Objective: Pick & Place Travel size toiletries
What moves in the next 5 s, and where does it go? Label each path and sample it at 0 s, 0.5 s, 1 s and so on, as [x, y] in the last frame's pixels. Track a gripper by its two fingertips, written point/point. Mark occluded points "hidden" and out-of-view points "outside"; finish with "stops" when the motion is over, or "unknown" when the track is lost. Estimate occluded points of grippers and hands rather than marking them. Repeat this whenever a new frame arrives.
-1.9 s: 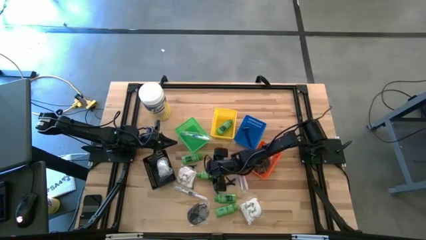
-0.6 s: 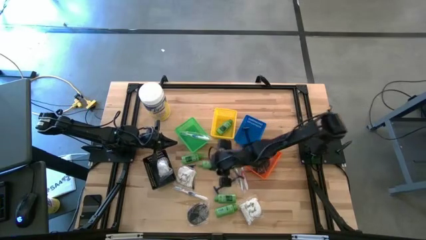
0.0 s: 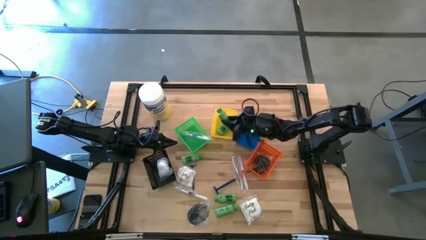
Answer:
small green bottle: [224, 117] [224, 118] [223, 120] [221, 122] [219, 125] stops
robot's left gripper: [178, 143]/[178, 143] [178, 143]/[178, 143] [178, 143]/[178, 143] [178, 143]/[178, 143] [178, 143]/[178, 143] [177, 144]/[177, 144] [178, 143]/[178, 143] [178, 143]/[178, 143] [177, 143]/[177, 143] [178, 145]/[178, 145] [184, 168]/[183, 173]
robot's right gripper: [222, 121]/[224, 119] [223, 120]/[227, 119] [219, 125]/[223, 123] [217, 127]/[223, 123] [214, 122]/[222, 115] [228, 134]/[230, 128] [258, 140]/[258, 140] [260, 144]/[260, 143] stops

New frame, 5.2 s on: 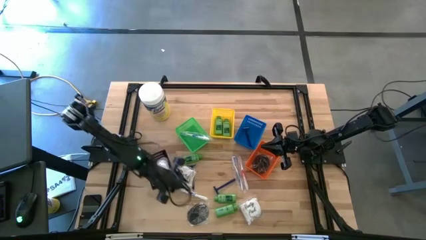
wrapped toothbrush: [191, 193] [191, 193] hidden hidden hidden hidden [200, 168] [198, 138] stops
robot's left gripper: [188, 182]/[186, 187] [197, 193]/[194, 196] [200, 192]/[196, 199] [200, 192]/[195, 200] [199, 197]/[198, 198] [200, 200]/[200, 201] [208, 170]/[208, 170] [206, 142]/[205, 143] [202, 138]/[202, 139] [202, 139]/[202, 141] [203, 136]/[200, 143]

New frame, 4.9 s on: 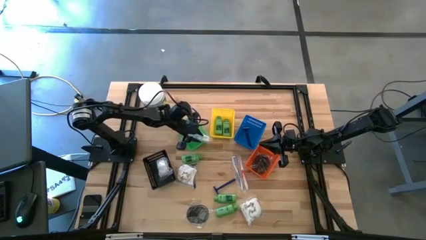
white plastic packet: [187, 175] [187, 175] [187, 175] [187, 175] [187, 175] [187, 176] [187, 176] [187, 177] [191, 188] [164, 159] [164, 162]
robot's left gripper: [203, 137]/[201, 143] [202, 133]/[199, 141] [181, 148]/[181, 149] [188, 166]/[188, 166] [193, 173]/[191, 179] [191, 176]/[186, 188] [191, 178]/[187, 188] [189, 183]/[189, 184] [191, 194]/[191, 194] [168, 165]/[168, 165] [171, 166]/[171, 166]

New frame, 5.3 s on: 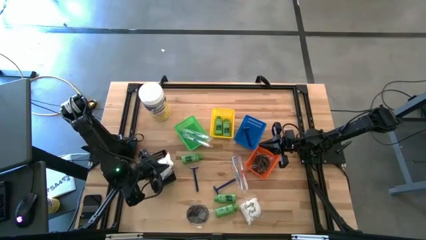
robot's left gripper: [169, 166]/[169, 166] [160, 164]/[160, 164] [161, 168]/[161, 168] [162, 168]/[165, 176] [162, 161]/[165, 170] [170, 145]/[170, 145] [179, 142]/[179, 142] stops

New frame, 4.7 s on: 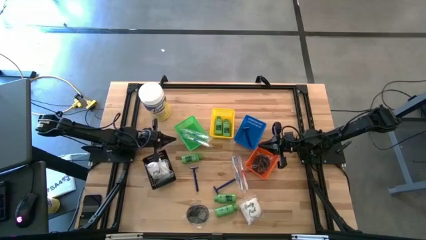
robot's right gripper: [258, 145]/[258, 145] [258, 147]/[258, 147] [251, 143]/[251, 143] [244, 149]/[244, 149] [238, 159]/[238, 159] [236, 163]/[236, 162] [226, 168]/[226, 166] [224, 181]/[222, 173] [224, 188]/[222, 180] [225, 188]/[222, 181] [223, 186]/[222, 184]

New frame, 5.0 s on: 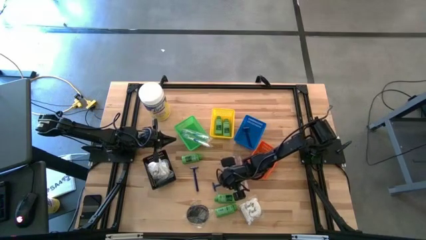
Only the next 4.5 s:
blue disposable razor: [223, 183] [220, 179] [252, 150] [268, 142] [268, 140] [262, 130] [256, 127] hidden hidden hidden
robot's right gripper: [223, 186]/[222, 184] [221, 180]/[220, 178] [249, 150]/[248, 148] [263, 145]/[263, 144] [263, 145]/[262, 144] [258, 128]/[259, 127] [254, 121]/[254, 120] [251, 126]/[251, 125] [251, 130]/[251, 128] [251, 133]/[250, 131]

